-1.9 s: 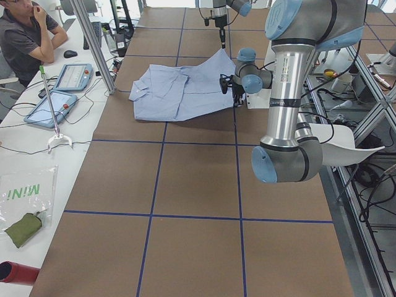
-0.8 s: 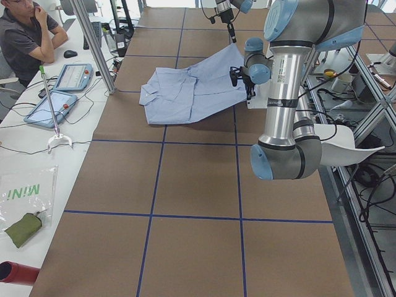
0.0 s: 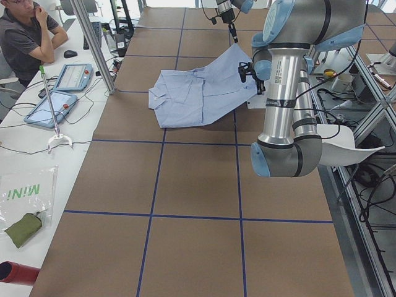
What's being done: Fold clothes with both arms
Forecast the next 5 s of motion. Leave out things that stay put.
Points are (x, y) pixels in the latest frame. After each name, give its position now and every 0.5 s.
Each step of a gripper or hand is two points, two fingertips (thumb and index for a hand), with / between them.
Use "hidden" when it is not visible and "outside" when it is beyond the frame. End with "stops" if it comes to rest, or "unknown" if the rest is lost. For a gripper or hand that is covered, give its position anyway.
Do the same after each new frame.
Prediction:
light blue shirt: (206, 94) (200, 96) (195, 97) (190, 98) (188, 98) (185, 99) (183, 99) stops
person's hand: (34, 15)/(33, 7) (34, 15)/(33, 7) (34, 15)/(32, 7) (34, 15)/(32, 8) (34, 15)/(33, 8) (35, 15)/(33, 8) (38, 24)/(37, 18) (43, 36)/(41, 32) (43, 39)/(42, 34) stops
robot's left gripper: (259, 94)/(259, 94) (245, 99)/(245, 98) (231, 98)/(231, 98) (216, 98)/(216, 98) (193, 105)/(193, 105) (179, 112)/(180, 112) (170, 115)/(170, 115) (167, 121)/(167, 121) (166, 123)/(166, 123) (166, 123)/(166, 123) (165, 124)/(166, 120)
robot's right gripper: (237, 43)/(237, 43) (224, 44)/(224, 44) (215, 43)/(215, 43) (201, 44)/(201, 44) (190, 45)/(190, 45) (182, 50)/(182, 50) (174, 54)/(174, 54) (172, 56)/(172, 56) stops

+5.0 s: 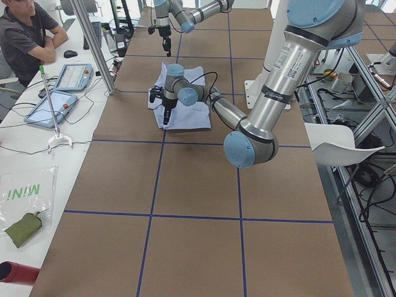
light blue shirt: (181, 99) (181, 99) (181, 99) (181, 99) (181, 99) (181, 100) (181, 100) (184, 97) (188, 92) (197, 86) (212, 76)
robot's left gripper: (165, 124)/(166, 120) (162, 126)/(164, 115) (162, 123)/(164, 112) (162, 121)/(164, 110) (162, 119)/(164, 108) (162, 119)/(164, 108) (162, 119)/(164, 108) (161, 118)/(163, 107) stops
robot's right gripper: (169, 57)/(170, 56) (166, 54)/(169, 50) (176, 57)/(178, 53) (190, 65)/(191, 60) (196, 70)/(196, 64) (197, 71)/(198, 67) (199, 72)/(199, 69) (200, 71)/(200, 71) (206, 63)/(206, 63) (219, 51)/(219, 51) (241, 45)/(241, 45)

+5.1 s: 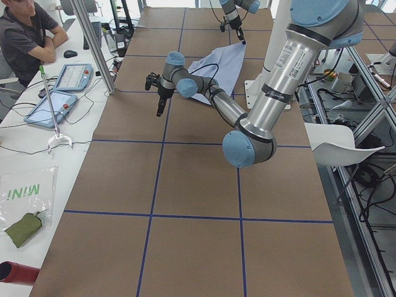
light blue shirt: (215, 74) (218, 75) (221, 76) (223, 76) (223, 76) (223, 76) (223, 76) (223, 76) (223, 76) (221, 76) (217, 77)
robot's left gripper: (158, 116)/(161, 105) (158, 115)/(161, 104) (168, 108)/(171, 96) (196, 98)/(196, 85) (220, 96)/(218, 84) (222, 103)/(219, 92) (223, 106)/(220, 95) (223, 108)/(220, 98) (223, 106)/(220, 100) (221, 100)/(221, 99) (202, 95)/(202, 95)
robot's right gripper: (245, 44)/(245, 44) (256, 44)/(256, 44) (243, 46)/(244, 43) (220, 40)/(222, 37) (210, 33)/(213, 31) (208, 33)/(211, 31) (208, 33)/(210, 31) (208, 33)/(210, 31) (208, 33)/(210, 30) (207, 32)/(210, 30) (205, 30)/(208, 28)

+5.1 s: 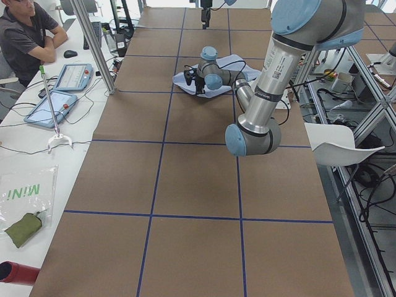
light blue shirt: (217, 77) (204, 82) (193, 86) (190, 86) (188, 87) stops
robot's left gripper: (197, 94)/(197, 94) (173, 95)/(173, 95) (154, 96)/(154, 95) (150, 93)/(150, 92) (148, 93)/(148, 92) (148, 92)/(148, 84) (158, 94)/(157, 80) stops
robot's right gripper: (205, 30)/(208, 28) (202, 29)/(205, 27) (201, 28)/(204, 26) (201, 28)/(204, 26) (201, 28)/(204, 26) (196, 35)/(198, 33) (194, 50)/(195, 47) (191, 65)/(192, 61) (192, 72)/(192, 68) (192, 76)/(192, 73) (193, 75)/(193, 75)

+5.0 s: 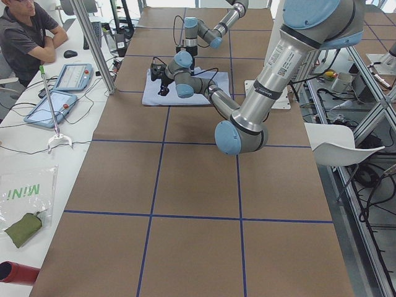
robot's left gripper: (159, 94)/(158, 79) (159, 94)/(158, 79) (159, 93)/(158, 79) (159, 94)/(158, 79) (161, 93)/(161, 78) (184, 94)/(182, 80) (207, 98)/(203, 84) (222, 99)/(217, 86) (232, 102)/(226, 90) (232, 103)/(226, 92) (230, 104)/(225, 93)
robot's right gripper: (193, 75)/(193, 75) (196, 72)/(196, 72) (196, 72)/(196, 72) (191, 70)/(192, 67) (188, 67)/(189, 64) (191, 61)/(193, 58) (197, 54)/(200, 51) stops

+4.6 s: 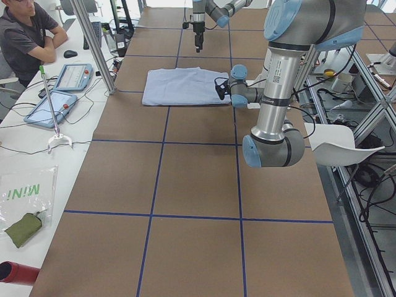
robot's left gripper: (232, 103)/(226, 92) (230, 104)/(225, 93) (229, 104)/(225, 95) (229, 103)/(225, 95) (227, 99)/(226, 99) stops
robot's right gripper: (199, 53)/(201, 50) (199, 53)/(201, 50) (199, 53)/(201, 50) (199, 53)/(201, 50) (199, 53)/(201, 50) (201, 54)/(204, 51) (213, 63)/(217, 59) (225, 74)/(230, 68) (223, 80)/(228, 73) stops

